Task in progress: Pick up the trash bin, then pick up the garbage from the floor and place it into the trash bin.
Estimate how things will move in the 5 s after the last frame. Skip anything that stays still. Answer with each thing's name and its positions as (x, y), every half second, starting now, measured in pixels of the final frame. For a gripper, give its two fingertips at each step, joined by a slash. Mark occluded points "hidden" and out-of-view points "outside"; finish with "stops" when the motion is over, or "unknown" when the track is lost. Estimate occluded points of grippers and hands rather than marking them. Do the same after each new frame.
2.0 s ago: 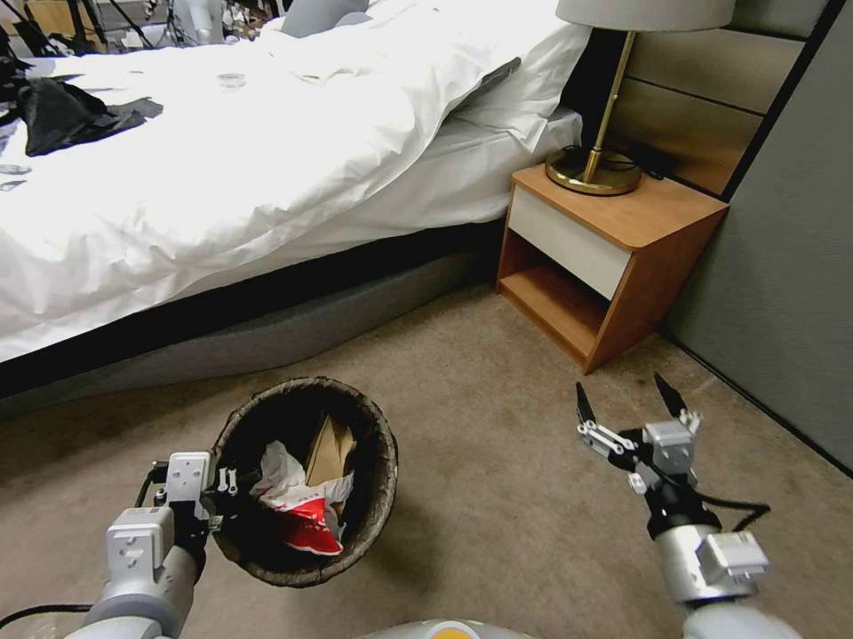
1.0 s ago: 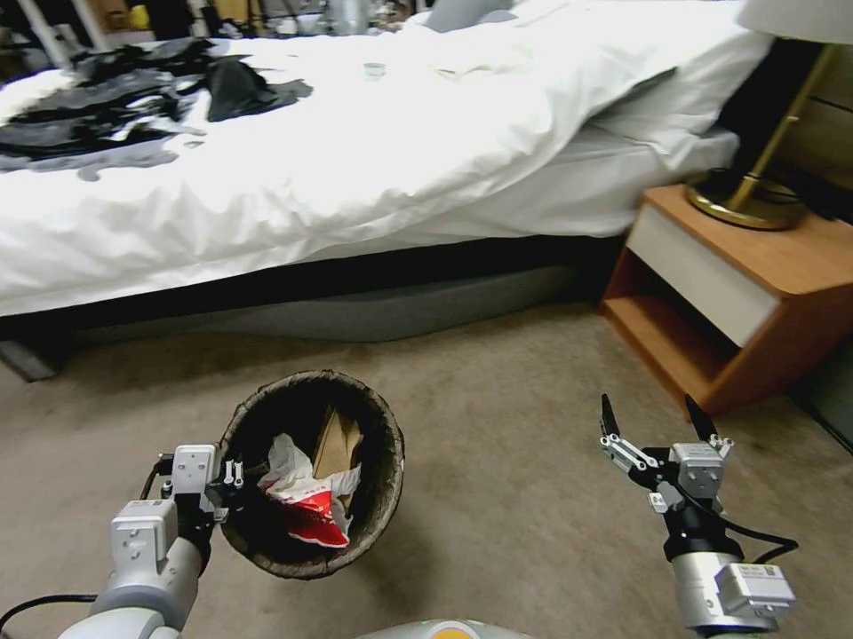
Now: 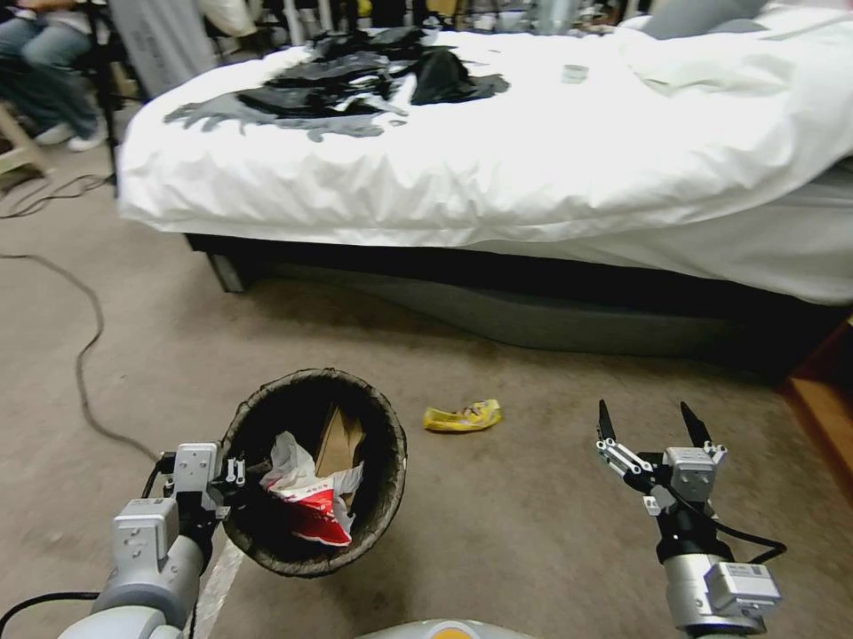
black-lined trash bin: (313, 473) (311, 477) (300, 493) stops
yellow snack wrapper: (462, 417) (492, 421) stops
robot's left gripper: (237, 437)/(237, 437) (233, 442)/(233, 442) (222, 457)/(222, 457) stops
robot's right gripper: (683, 406)/(603, 403) (654, 390)/(582, 392) (577, 371)/(526, 392) (525, 386)/(486, 411) (521, 401)/(484, 420) (513, 389)/(476, 405) (499, 397)/(464, 413) (507, 402)/(472, 418) (507, 406)/(472, 422) (510, 411)/(476, 428) (511, 413)/(477, 430)

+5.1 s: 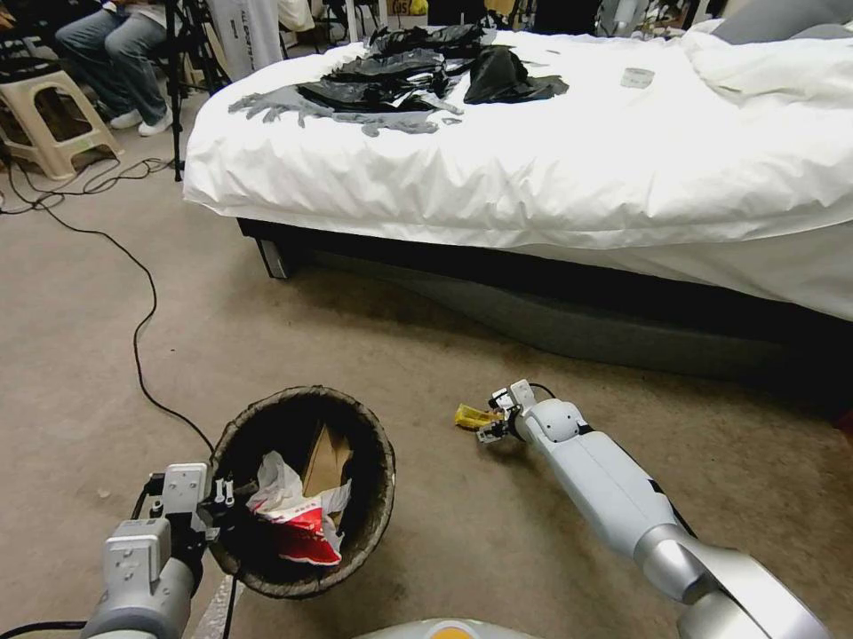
yellow snack wrapper: (490, 418) (490, 414) (488, 406) (490, 397) (503, 325) (511, 283) (487, 287) (404, 348) (353, 391) (328, 415) (309, 435)
robot's right gripper: (511, 413)/(477, 430) (509, 412)/(482, 425) (499, 418)/(490, 422) (495, 414)/(495, 414) (503, 336)/(503, 336) (516, 298)/(515, 298) (486, 303)/(485, 303) (398, 381)/(398, 381) (356, 418)/(356, 419) (333, 442)/(333, 443) (315, 461)/(315, 461)

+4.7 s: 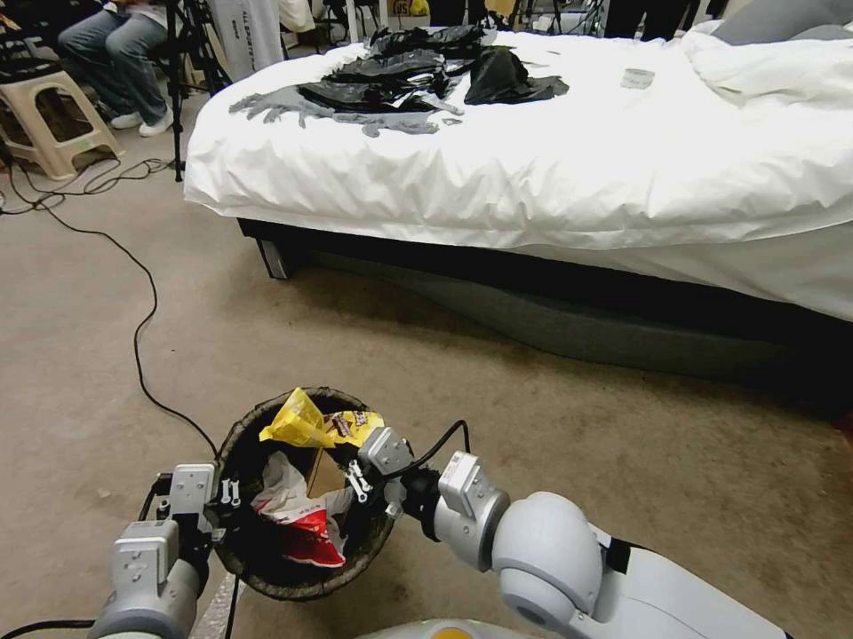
black-lined trash bin: (305, 494) (306, 494) (307, 494) (307, 493) (307, 493) (308, 486) (309, 472) (306, 462) stops
yellow snack wrapper: (319, 423) (302, 442) (302, 454) (306, 464) (310, 473) (312, 470) (313, 456) (312, 447) stops
robot's left gripper: (230, 457)/(230, 457) (230, 457)/(231, 457) (231, 456)/(231, 456) (231, 456)/(231, 456) (229, 456)/(230, 456) (230, 451)/(231, 451) (231, 436)/(232, 436) (231, 430)/(232, 430) (229, 427)/(230, 427) stops
robot's right gripper: (327, 449)/(327, 449) (312, 467)/(312, 468) (317, 463)/(300, 483) (333, 445)/(285, 500) (381, 354)/(319, 406) (546, 297)/(478, 318) (677, 345)/(594, 350) (695, 363)/(609, 362) (692, 364)/(606, 362) (683, 370)/(599, 368) (681, 373)/(597, 371)

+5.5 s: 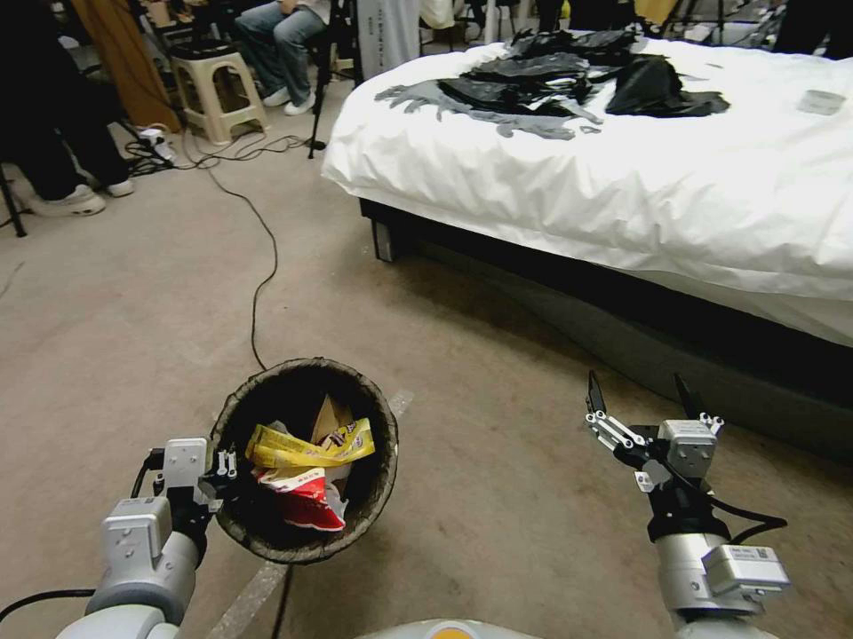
black-lined trash bin: (304, 461) (303, 463) (303, 463) (303, 463) (302, 462) (301, 463) (301, 462) (301, 462) (307, 456) (314, 449) (321, 442)
robot's left gripper: (226, 429)/(227, 429) (225, 431)/(226, 431) (225, 431)/(226, 431) (224, 431)/(225, 431) (224, 430)/(225, 430) (224, 431)/(225, 431) (224, 430)/(225, 430) (224, 430)/(225, 430) (225, 430)/(226, 430) (234, 430)/(235, 430) (247, 431)/(248, 430)
robot's right gripper: (676, 376)/(593, 374) (674, 376)/(591, 374) (671, 374)/(589, 373) (668, 377)/(587, 376) (668, 378)/(586, 376) (668, 379)/(587, 377) (668, 379)/(587, 377) (668, 380)/(587, 377) (669, 381)/(588, 378) (665, 383)/(585, 381) (657, 394)/(580, 391)

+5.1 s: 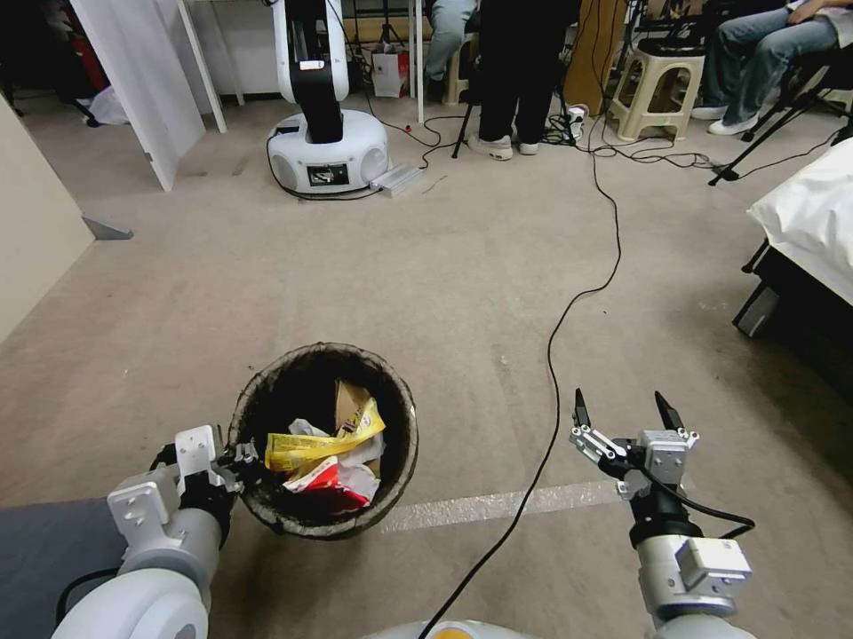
black-lined trash bin: (323, 441) (316, 462) (321, 485) (335, 495) (340, 500) (340, 503) (334, 494) stops
yellow snack wrapper: (325, 439) (314, 466) (319, 489) (333, 497) (338, 501) (339, 503) (339, 489) stops
robot's left gripper: (246, 429)/(247, 429) (238, 454)/(239, 454) (250, 474)/(251, 473) (269, 481)/(270, 481) (274, 487)/(274, 487) (273, 491)/(274, 491) (260, 494)/(293, 485) (238, 486)/(302, 469) (204, 430)/(276, 417) (135, 427)/(229, 413) (121, 477)/(218, 457)
robot's right gripper: (656, 395)/(579, 392) (651, 397)/(575, 394) (652, 398)/(577, 393) (653, 397)/(578, 393) (654, 396)/(578, 392) (653, 395)/(577, 390) (652, 394)/(577, 389) (649, 394)/(575, 389) (651, 396)/(577, 391) (659, 414)/(581, 411) (678, 425)/(594, 424)

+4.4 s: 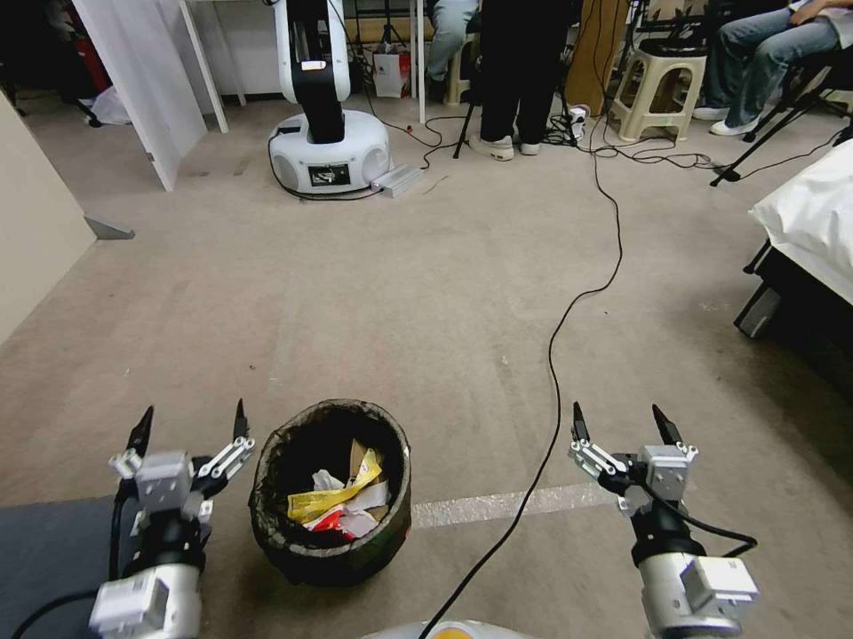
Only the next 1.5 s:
robot's left gripper: (144, 416)/(236, 405) (121, 474)/(218, 454) stops
robot's right gripper: (655, 410)/(578, 407) (677, 426)/(594, 425) stops

